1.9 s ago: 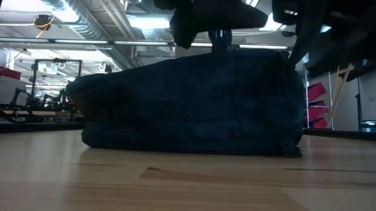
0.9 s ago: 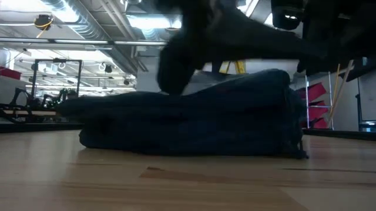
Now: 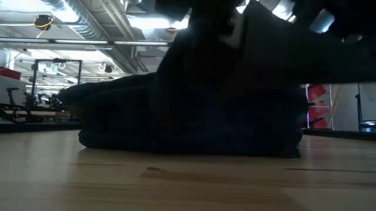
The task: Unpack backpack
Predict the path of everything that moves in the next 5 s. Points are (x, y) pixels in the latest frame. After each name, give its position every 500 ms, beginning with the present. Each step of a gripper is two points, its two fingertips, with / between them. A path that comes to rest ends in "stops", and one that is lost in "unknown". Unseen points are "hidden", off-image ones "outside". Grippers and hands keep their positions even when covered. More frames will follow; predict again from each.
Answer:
dark blue backpack: (192, 111) (191, 112) (188, 116) (183, 111) (180, 104) (180, 103) (180, 103) (180, 103) (179, 100) stops
left gripper: (375, 72)/(370, 63) (325, 107)/(318, 100) (305, 137)/(289, 124) (278, 98)/(264, 90) (271, 93)/(257, 85) (259, 77)/(247, 70) (250, 77)/(240, 70) (238, 66)/(230, 60) (224, 72)/(217, 66) (221, 73)/(214, 66) (229, 69)/(222, 62)
right gripper: (295, 66)/(315, 77) (278, 76)/(305, 93) (268, 89)/(281, 96) (262, 72)/(270, 77) (253, 49)/(259, 54) (252, 46)/(257, 50) (252, 46)/(257, 50) (252, 46)/(257, 50) (246, 36)/(251, 41) stops

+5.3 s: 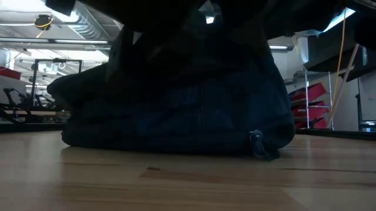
dark blue backpack: (180, 98) (182, 98) (186, 97) (195, 93) (212, 86) (223, 84) (223, 88) (216, 84) (209, 72) (210, 65) (212, 64)
left gripper: (235, 66)/(228, 59) (222, 45)/(216, 39) (204, 48)/(201, 43) (156, 47)/(157, 41) (145, 49)/(148, 43) (141, 47)/(144, 41) (147, 38)/(151, 32) (145, 19)/(149, 15) (135, 1)/(140, 0) outside outside
right gripper: (246, 35)/(251, 40) (250, 35)/(256, 40) (261, 38)/(267, 45) (290, 40)/(295, 46) (317, 31)/(323, 38) (333, 28)/(339, 36) (334, 34)/(341, 41) (327, 25)/(334, 33) (322, 9)/(329, 16) (335, 12)/(342, 19) outside

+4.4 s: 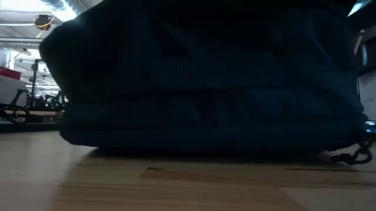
dark blue backpack: (209, 66) (211, 64) (213, 62) (230, 55) (245, 56) (257, 61) (259, 62) (255, 66) (256, 66) (258, 64) (250, 62)
left gripper: outside outside (100, 11)/(103, 6) (110, 29)/(114, 24) (121, 54)/(126, 48) (135, 82)/(139, 75) (130, 88)/(135, 82) (125, 79)/(130, 73) (129, 66)/(134, 60) (135, 53)/(140, 46) (142, 41)/(147, 35)

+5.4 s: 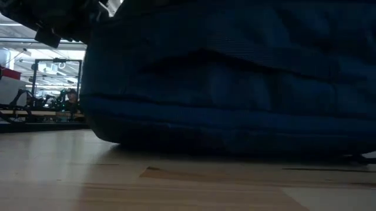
dark blue backpack: (247, 62) (242, 64) (241, 65) (248, 62) (283, 53) (291, 51) (287, 51) (270, 65) (259, 75) stops
left gripper: (143, 40)/(147, 34) (143, 40)/(147, 34) (144, 40)/(148, 34) (145, 49)/(150, 43) (141, 69)/(147, 63) (136, 81)/(142, 76) (134, 83)/(140, 78) (132, 77)/(140, 73) (126, 60)/(138, 55) (117, 38)/(132, 32) (103, 25)/(119, 18)

